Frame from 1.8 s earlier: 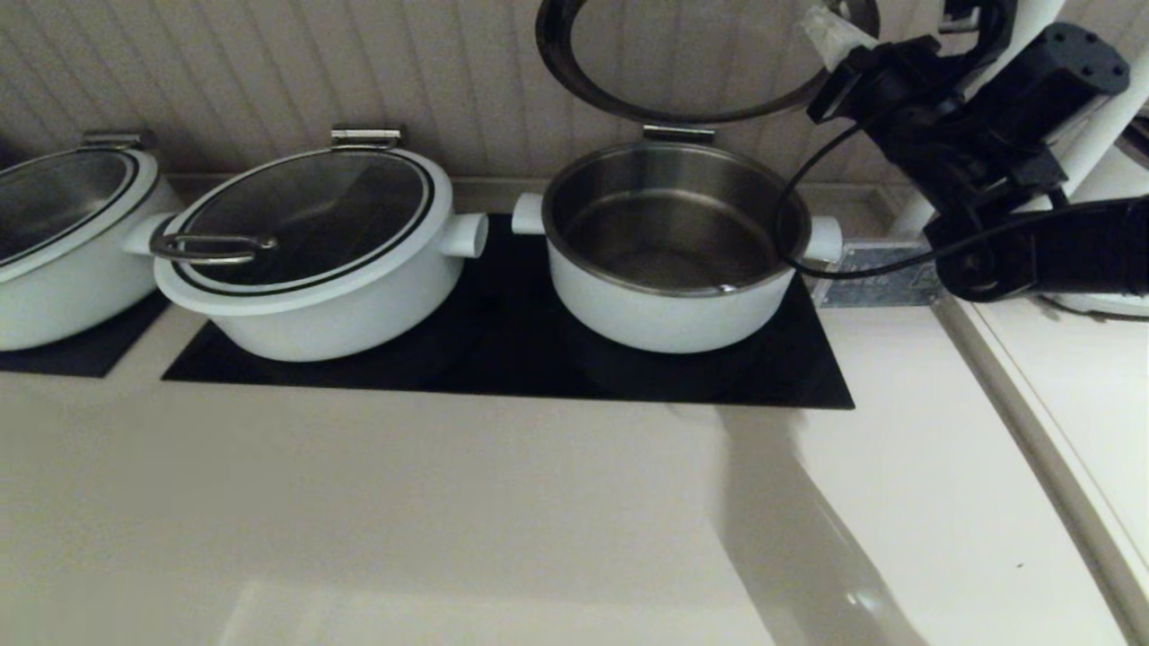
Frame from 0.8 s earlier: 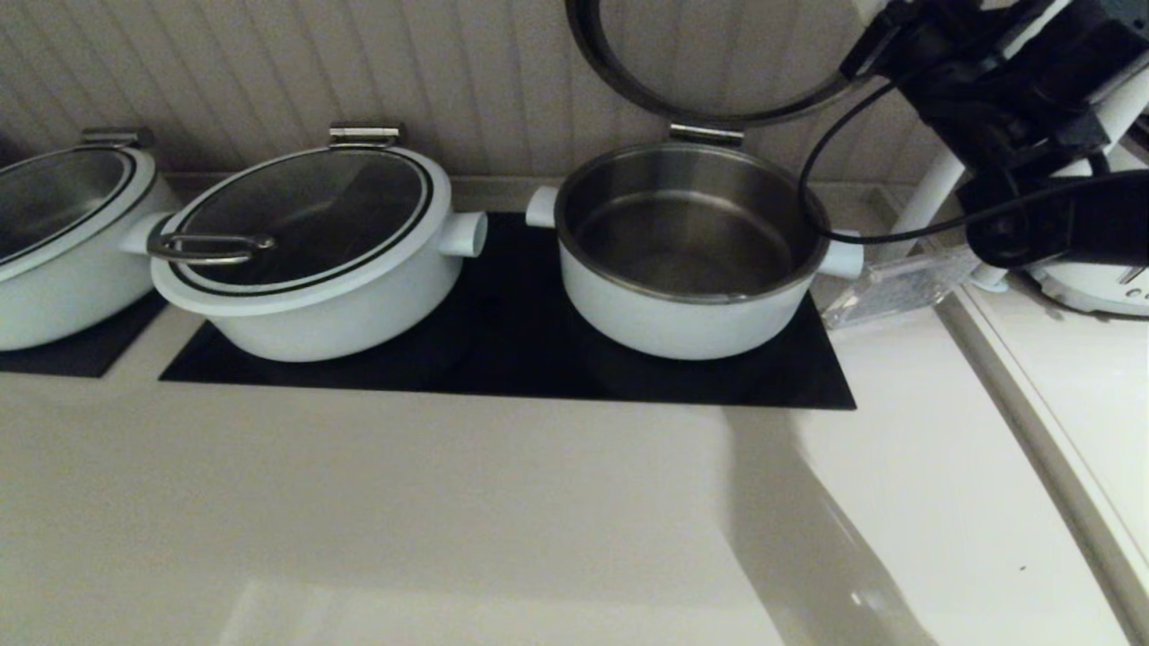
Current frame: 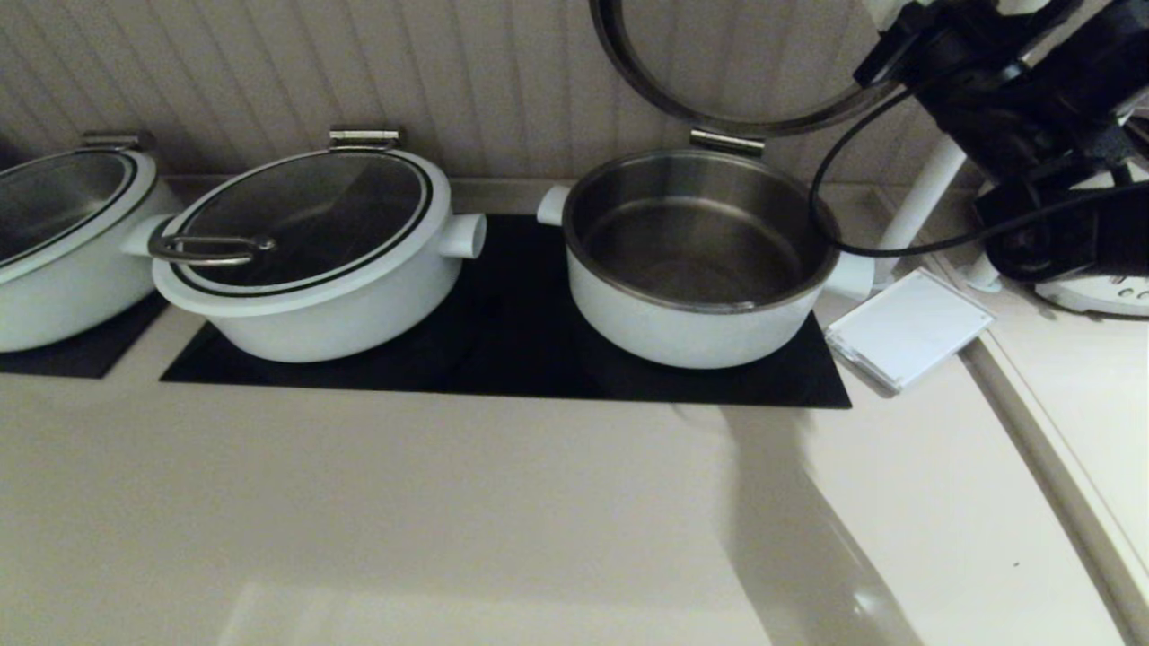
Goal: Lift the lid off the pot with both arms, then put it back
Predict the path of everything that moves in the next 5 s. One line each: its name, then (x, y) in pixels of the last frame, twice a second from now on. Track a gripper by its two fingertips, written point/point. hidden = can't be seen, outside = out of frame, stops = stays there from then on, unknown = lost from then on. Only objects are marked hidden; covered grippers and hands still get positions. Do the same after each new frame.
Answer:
glass pot lid with metal handle: (763, 13) (763, 13) (763, 13) (763, 13) (763, 13) (763, 13) (763, 13) (754, 31) (743, 53) (733, 77) (723, 104)
robot's right gripper: outside (835, 1)/outside outside outside outside outside outside outside outside outside (843, 53)/(845, 52)

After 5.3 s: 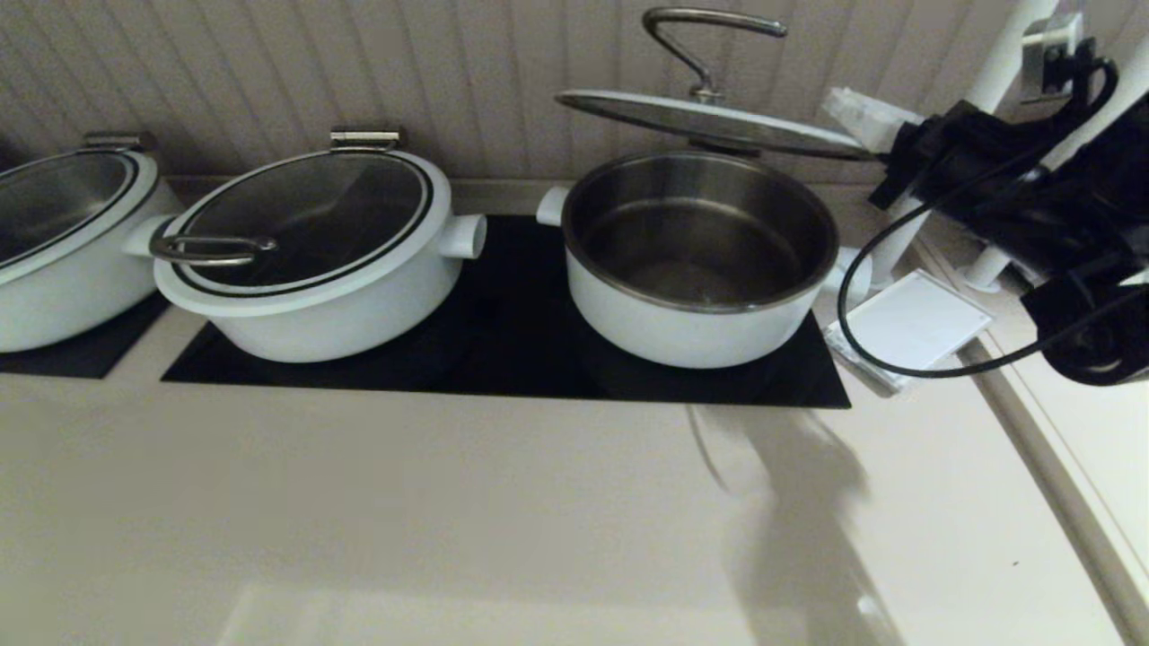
glass pot lid with metal handle: (718, 118) (703, 163) (699, 197) (697, 215) (694, 223) stops
robot's right gripper: (824, 86)/(826, 85) (807, 157)/(809, 156) (790, 213)/(792, 211) (772, 242)/(774, 241) (768, 255)/(770, 253) (775, 249)/(777, 248) (860, 177)/(862, 175) (1060, 187)/(1063, 186) outside outside outside

